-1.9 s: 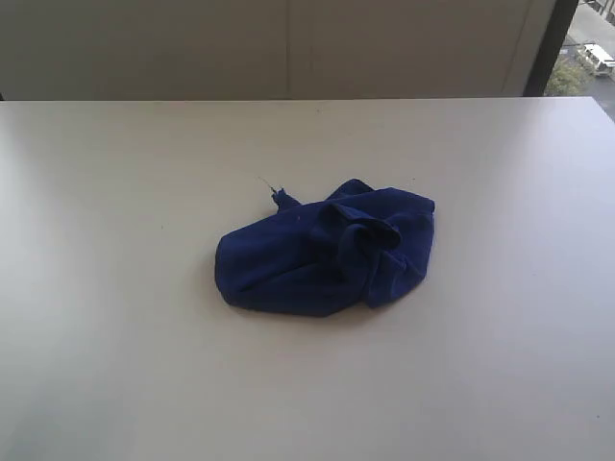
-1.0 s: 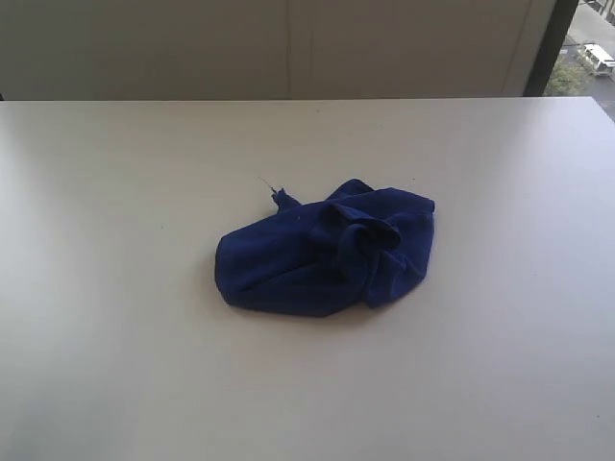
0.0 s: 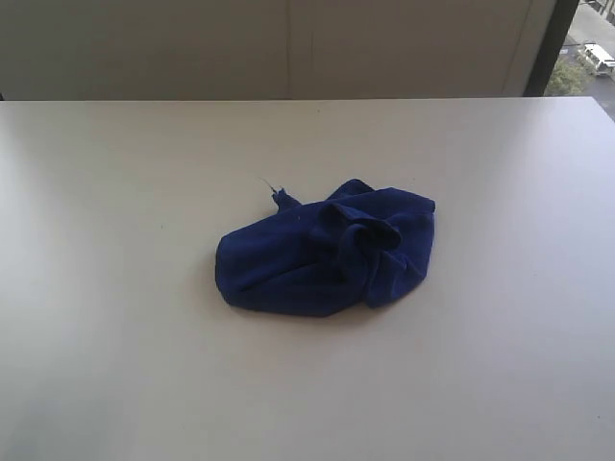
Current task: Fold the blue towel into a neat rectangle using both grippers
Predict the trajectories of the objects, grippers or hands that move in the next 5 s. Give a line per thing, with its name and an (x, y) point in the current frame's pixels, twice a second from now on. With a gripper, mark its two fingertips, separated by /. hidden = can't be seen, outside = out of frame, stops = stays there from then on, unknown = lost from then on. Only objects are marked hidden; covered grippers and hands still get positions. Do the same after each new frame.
blue towel: (325, 252) (325, 252) (325, 252) (325, 252) (325, 252) (325, 251) (326, 245) (331, 221) (318, 222) (318, 262) (321, 291)
robot's right gripper: outside outside (592, 179)/(592, 179) (391, 215)/(391, 214) (375, 227)/(405, 213) (381, 233)/(407, 221) (387, 185)/(388, 184) (358, 54)/(359, 53) outside (457, 157)/(458, 156) (438, 269)/(439, 269)

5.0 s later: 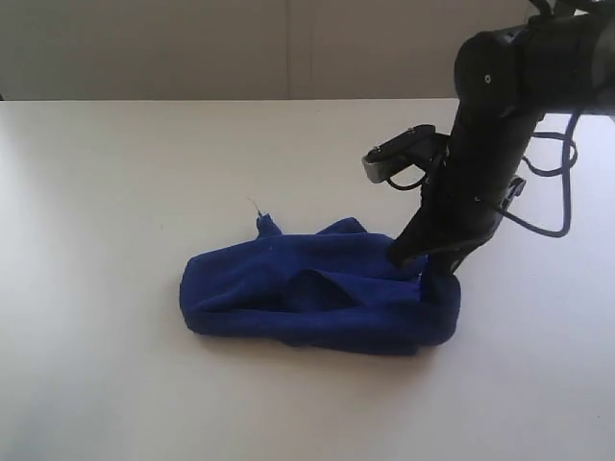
blue towel: (321, 291) (319, 197) (271, 152) (337, 195) (377, 233) (375, 252) (392, 261) (397, 264) stops
robot's right gripper: (438, 269)/(439, 269) outside outside outside (469, 106)/(470, 105) (468, 193)/(473, 190) (407, 236)/(457, 212) (292, 226)/(335, 207) (265, 224)/(302, 204) (278, 214)/(296, 204) (306, 204)/(306, 204)

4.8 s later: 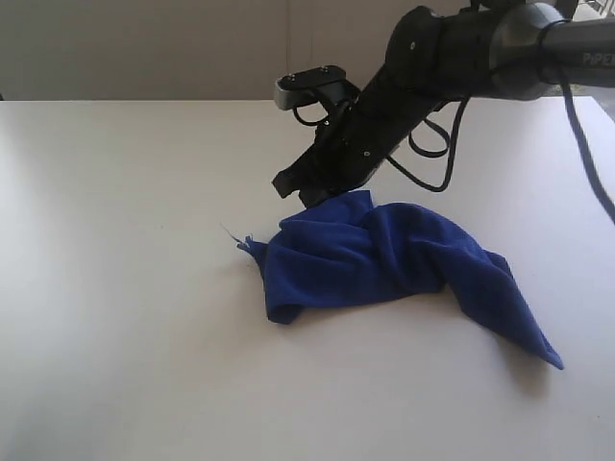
blue towel: (397, 264) (397, 264) (397, 264) (397, 264) (397, 264) (397, 264) (397, 264) (397, 264) (397, 264) (396, 262) (389, 248)
robot's left gripper: outside outside outside outside (154, 219)/(158, 218) (199, 230)/(227, 215) (256, 237)/(285, 215) (231, 225)/(264, 209) (245, 266)/(282, 244) (259, 253)/(262, 251) (247, 161)/(251, 159)
robot's right gripper: (304, 201)/(304, 201) (311, 191)/(311, 191) (392, 171)/(392, 171) stops

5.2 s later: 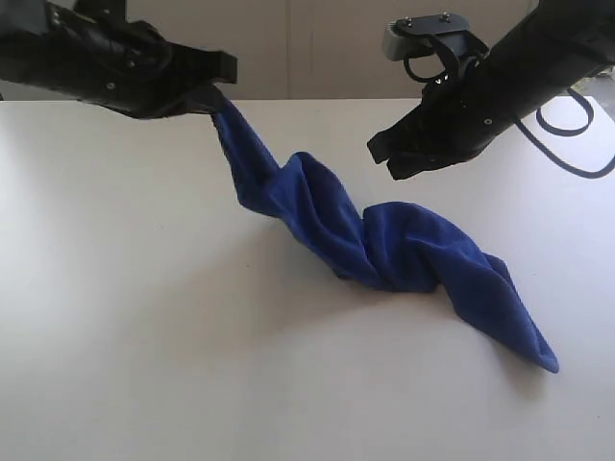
blue towel: (384, 240) (325, 260) (274, 272) (254, 277) (271, 267) (299, 252) (321, 245) (321, 266) (321, 267) (319, 266) (302, 262)
robot's left gripper: (216, 101)/(220, 100) (75, 210)/(80, 209) (16, 280)/(76, 271) (2, 265)/(90, 255) (68, 275)/(142, 266) (73, 287)/(146, 277) (77, 302)/(149, 293) (81, 257)/(153, 247) (123, 235)/(167, 229) (175, 270)/(179, 269) (139, 250)/(144, 250)
robot's right gripper: (393, 169)/(394, 169) (395, 184)/(395, 184) (388, 232)/(430, 220) (404, 277)/(447, 266) (405, 289)/(442, 279) (432, 236)/(434, 235) (471, 155)/(473, 154) (455, 206)/(503, 188) (456, 235)/(505, 225) (446, 261)/(462, 258) (484, 224)/(485, 224)

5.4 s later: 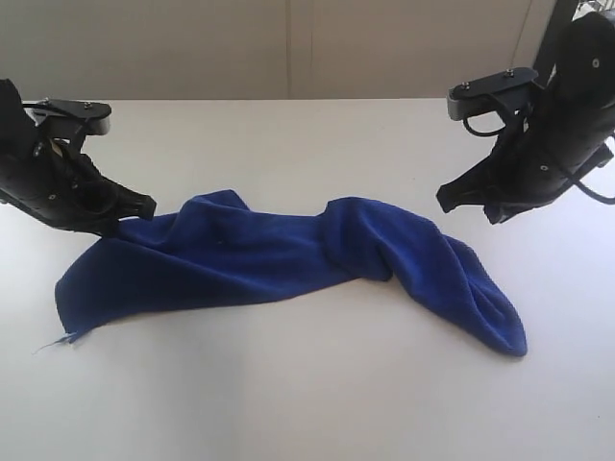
blue towel: (288, 259) (291, 263) (277, 261) (270, 253) (271, 252) (271, 253) (271, 254) (269, 251) (266, 249) stops
robot's left gripper: (110, 228)/(115, 228) (80, 215)/(141, 213) (137, 286)/(192, 287) stops
robot's right gripper: (493, 216)/(494, 216) (441, 269)/(483, 260) (448, 263)/(449, 263) (455, 168)/(457, 168) (456, 190)/(486, 189) (407, 207)/(460, 208) (400, 250)/(421, 251) (413, 105)/(415, 106) (433, 120)/(453, 124) (439, 166)/(487, 168) (395, 231)/(433, 218)

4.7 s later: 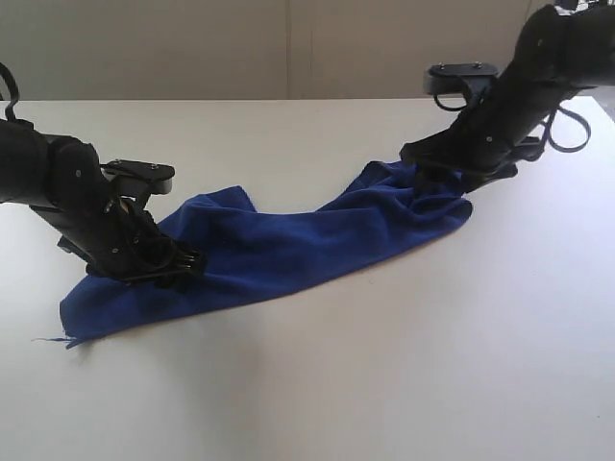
blue towel: (265, 248) (265, 248) (262, 244) (259, 240) (266, 245) (276, 260) (279, 261) (281, 261) (282, 260) stops
robot's left gripper: (136, 285)/(190, 289) (136, 285)/(190, 289) (136, 284)/(190, 289) (136, 284)/(190, 289) (131, 289)/(186, 294) (126, 298)/(181, 305) (125, 299)/(180, 307) (125, 298)/(180, 307) (125, 298)/(180, 307) (120, 256)/(175, 268) (59, 280)/(91, 309)
robot's right gripper: (416, 190)/(463, 187) (403, 230)/(436, 215) (403, 226)/(433, 211) (423, 181)/(425, 181) (450, 176)/(452, 175) (454, 260)/(463, 258) (476, 266)/(513, 257) (481, 259)/(506, 255) (499, 231)/(499, 231) (529, 155)/(530, 155) (528, 155)/(529, 155)

